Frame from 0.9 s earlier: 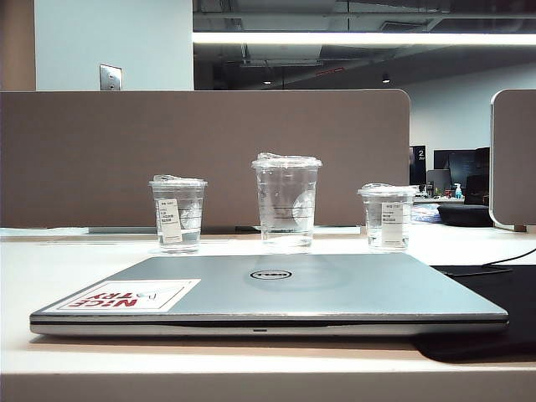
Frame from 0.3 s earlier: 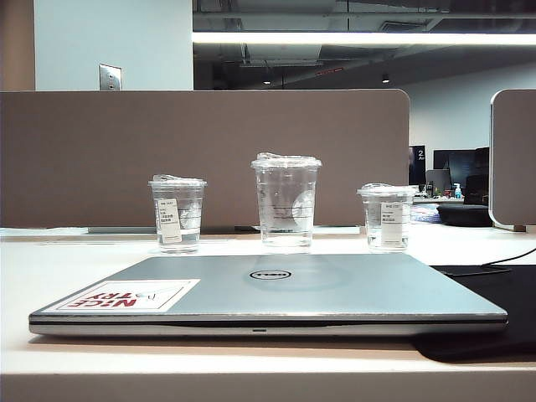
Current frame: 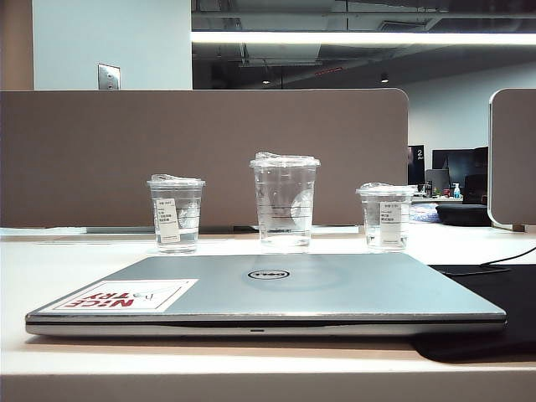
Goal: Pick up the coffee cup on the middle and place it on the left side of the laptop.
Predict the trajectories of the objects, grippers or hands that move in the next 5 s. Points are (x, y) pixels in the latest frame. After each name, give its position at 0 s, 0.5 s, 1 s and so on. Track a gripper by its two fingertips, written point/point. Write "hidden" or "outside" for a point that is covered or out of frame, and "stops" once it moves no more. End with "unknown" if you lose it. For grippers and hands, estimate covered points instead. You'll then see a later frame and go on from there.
large clear plastic lidded coffee cup: (286, 203) (286, 203) (286, 203) (286, 203) (289, 203) (293, 204) (296, 206) (274, 164) (192, 138) (73, 166) (49, 198)
robot's left gripper: outside (19, 106)/(20, 105) (144, 175)/(181, 170) (229, 215)/(257, 211) (273, 218)/(304, 218) (296, 206)/(328, 204) (299, 211)/(325, 210) (280, 163)/(302, 160) (203, 144)/(225, 139) (67, 177)/(100, 174) (57, 216)/(92, 214)
robot's right gripper: outside (525, 191)/(525, 191) (522, 204)/(522, 204) (522, 210)/(522, 210) (522, 217)/(522, 217) (522, 218)/(522, 218) (522, 218)/(522, 218) (508, 210)/(508, 210) (461, 207)/(461, 207) (433, 205)/(433, 205) (416, 217)/(416, 217)

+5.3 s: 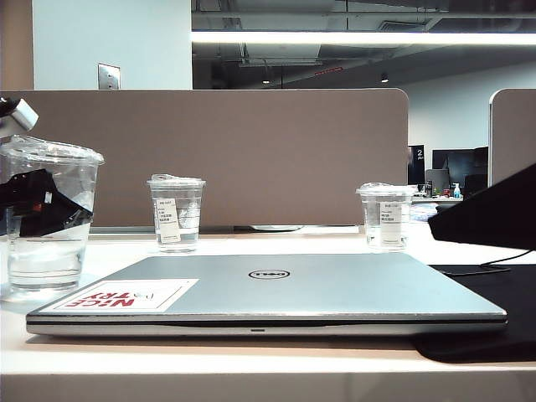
large clear plastic lidded coffee cup: (49, 214) (51, 218) (55, 219) (59, 219) stops
robot's left gripper: (56, 216)/(91, 214) (54, 218)/(98, 214) (38, 221)/(84, 213) outside/(51, 187) (23, 161)/(28, 160) (4, 145)/(6, 144) outside outside outside stops
robot's right gripper: (416, 217)/(416, 217) (416, 217)/(416, 217) (418, 217)/(418, 217) (435, 214)/(435, 214) (479, 185)/(479, 185) (525, 177)/(525, 177) outside outside outside outside outside

